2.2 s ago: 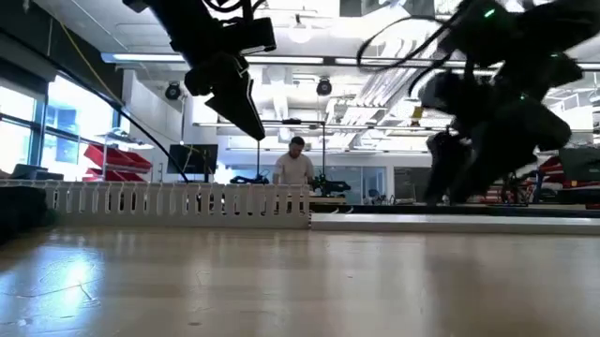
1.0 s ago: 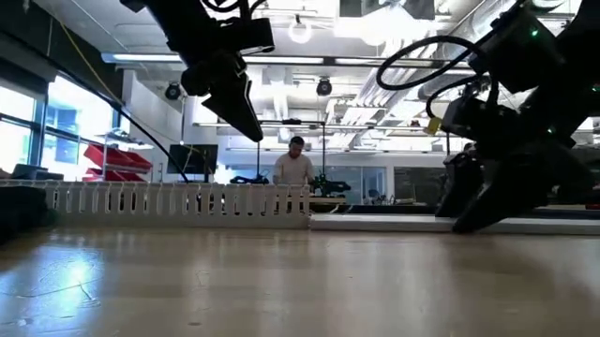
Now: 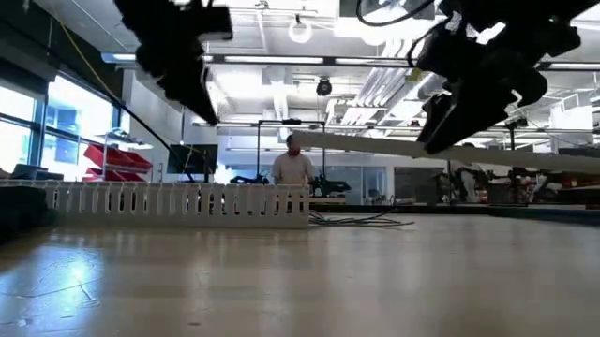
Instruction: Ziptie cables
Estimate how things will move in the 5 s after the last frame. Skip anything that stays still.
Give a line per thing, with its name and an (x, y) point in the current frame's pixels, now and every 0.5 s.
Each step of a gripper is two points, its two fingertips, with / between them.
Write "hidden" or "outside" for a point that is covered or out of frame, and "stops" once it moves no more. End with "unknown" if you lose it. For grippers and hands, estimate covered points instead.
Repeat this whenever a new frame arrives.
gray slotted cable duct: (157, 205) (157, 205) (161, 205) (171, 205) stops
long gray duct cover: (453, 154) (456, 163) (459, 163) (462, 151) (465, 144) (466, 147) (466, 167) (467, 177) (467, 179) (467, 177) (466, 172)
bundle of colored wires: (349, 221) (349, 221) (353, 221) (365, 221) (372, 221) stops
left gripper: (214, 125)/(218, 121) (245, 157)/(250, 151) (273, 179)/(278, 172) (296, 185)/(301, 179) (317, 199)/(321, 192) (323, 207)/(327, 201) stops
right gripper: (428, 154)/(419, 141) (435, 168)/(422, 158) (441, 171)/(426, 163) (447, 156)/(432, 148) (452, 148)/(437, 140) (455, 150)/(439, 142) (456, 173)/(437, 164) (459, 184)/(439, 174) (462, 185)/(442, 176) (463, 183)/(442, 175) (462, 177)/(441, 171)

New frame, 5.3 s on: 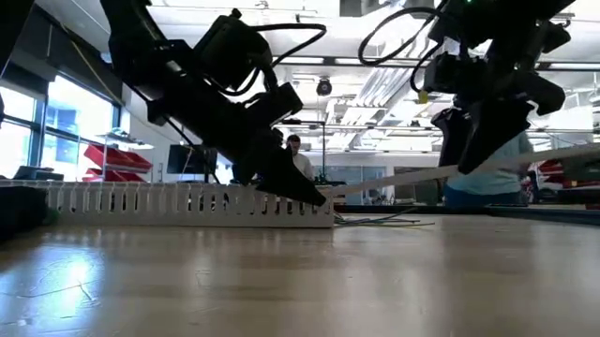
gray slotted cable duct: (174, 205) (175, 205) (174, 205) (173, 205) (173, 196) (175, 173) (169, 185) (166, 205) stops
long gray duct cover: (466, 168) (469, 211) (471, 227) (471, 227) (469, 227) (466, 227) (466, 227) (466, 227) (465, 210) (456, 165) (458, 160)
bundle of colored wires: (372, 221) (371, 220) (370, 219) (368, 218) (367, 208) (367, 182) (355, 204) (356, 216) (358, 220) stops
left gripper: (321, 206)/(325, 199) (321, 207)/(326, 200) (321, 207)/(325, 200) (319, 206)/(324, 200) (320, 188)/(325, 181) (325, 143)/(330, 137) (311, 174)/(316, 168) (308, 181)/(313, 174) (289, 107)/(298, 99) (275, 131)/(282, 124) (288, 159)/(293, 153)
right gripper: (462, 174)/(441, 168) (460, 172)/(448, 168) (469, 183)/(451, 179) (485, 202)/(451, 196) (490, 219)/(451, 211) (477, 234)/(450, 221) (476, 234)/(450, 221) (476, 234)/(450, 221) (479, 214)/(449, 203) (448, 171)/(424, 160) (447, 166)/(426, 157)

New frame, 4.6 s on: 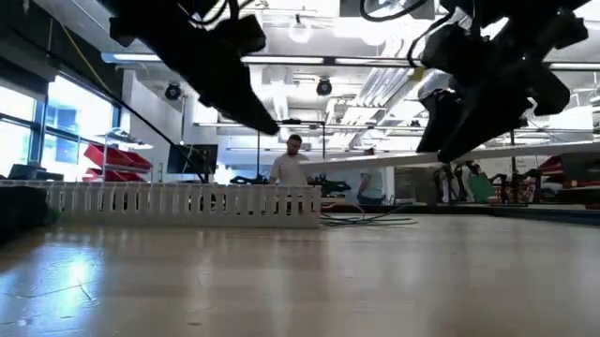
gray slotted cable duct: (166, 205) (171, 205) (176, 205) (182, 205) (184, 205) (184, 205) (182, 205) (181, 205) (175, 205) (168, 206) (164, 206)
long gray duct cover: (454, 156) (459, 162) (464, 162) (466, 152) (468, 140) (471, 140) (469, 160) (468, 180) (466, 193) (466, 207) (475, 234)
bundle of colored wires: (358, 220) (363, 219) (369, 219) (376, 220) (379, 220) (379, 220) (377, 220) (377, 220) (369, 220) (361, 220) (356, 220)
left gripper: (273, 136)/(278, 129) (292, 165)/(297, 159) (309, 191)/(314, 184) (321, 188)/(325, 182) (331, 192)/(335, 186) (335, 203)/(339, 197) (329, 204)/(334, 198) (328, 205)/(333, 198) (319, 206)/(324, 199) (309, 202)/(314, 195) (305, 177)/(310, 171)
right gripper: (442, 162)/(419, 152) (448, 167)/(428, 158) (452, 167)/(435, 159) (452, 156)/(436, 148) (452, 143)/(440, 134) (459, 141)/(446, 132) (461, 163)/(443, 154) (468, 183)/(448, 175) (466, 196)/(445, 186) (464, 200)/(441, 192) (467, 177)/(440, 183)

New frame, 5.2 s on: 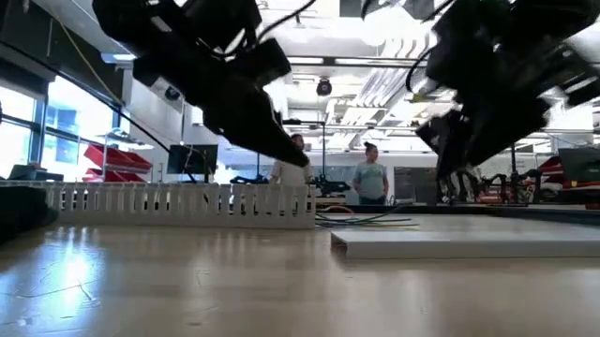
long gray duct cover: (478, 244) (478, 244) (478, 249) (473, 243) (469, 158) (476, 160) (474, 164) (473, 164) (465, 172) (460, 179) (460, 189)
left gripper: (304, 168)/(308, 161) (297, 170)/(305, 163) (294, 166)/(303, 153) (291, 160)/(300, 150) (290, 160)/(297, 153) (294, 177)/(305, 166) (292, 213)/(296, 197) (299, 205)/(306, 195) stops
right gripper: (468, 168)/(440, 179) (565, 203)/(473, 195) (547, 262)/(473, 232) (519, 257)/(470, 230) (477, 161)/(454, 145) (471, 166)/(445, 154) (461, 169)/(440, 157) (447, 169)/(432, 158) (424, 178)/(418, 169) (413, 184)/(408, 175) (413, 192)/(408, 182)

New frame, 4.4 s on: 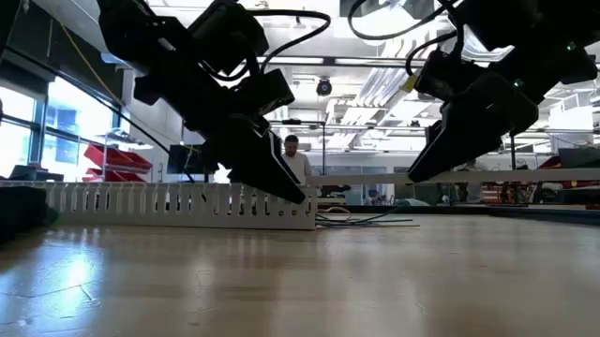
long gray duct cover: (460, 177) (460, 187) (458, 195) (456, 198) (456, 198) (456, 197) (456, 196) (456, 195) (455, 194) stops
left gripper: (299, 204)/(306, 195) (299, 204)/(306, 195) (298, 203)/(305, 194) (298, 190)/(304, 181) (301, 165)/(308, 155) (303, 182)/(312, 171) (305, 178)/(314, 171) (302, 187)/(311, 179) (300, 187)/(308, 179) (296, 187)/(304, 179) (293, 187)/(302, 180)
right gripper: (413, 183)/(408, 173) (413, 190)/(408, 181) (412, 196)/(405, 186) (408, 197)/(401, 187) (405, 197)/(399, 187) (405, 196)/(399, 187) (404, 196)/(398, 186) (402, 193)/(395, 185) (417, 179)/(403, 176) (525, 177)/(500, 172) outside

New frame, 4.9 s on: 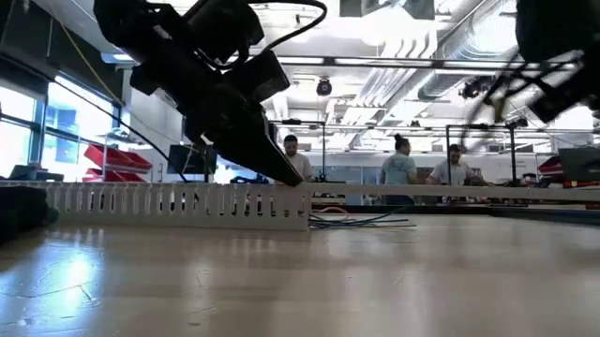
long gray duct cover: (453, 191) (452, 191) (451, 191) (451, 191) (451, 192) (451, 194) (451, 197) (450, 194) (449, 198) (448, 202) (443, 206)
left gripper: (293, 187)/(302, 180) (292, 187)/(301, 180) (292, 187)/(300, 180) (292, 187)/(300, 180) (292, 187)/(300, 180) (292, 187)/(300, 180) (292, 187)/(300, 180) (290, 187)/(298, 180) (288, 187)/(296, 180) (286, 190)/(295, 181) (277, 201)/(287, 192)

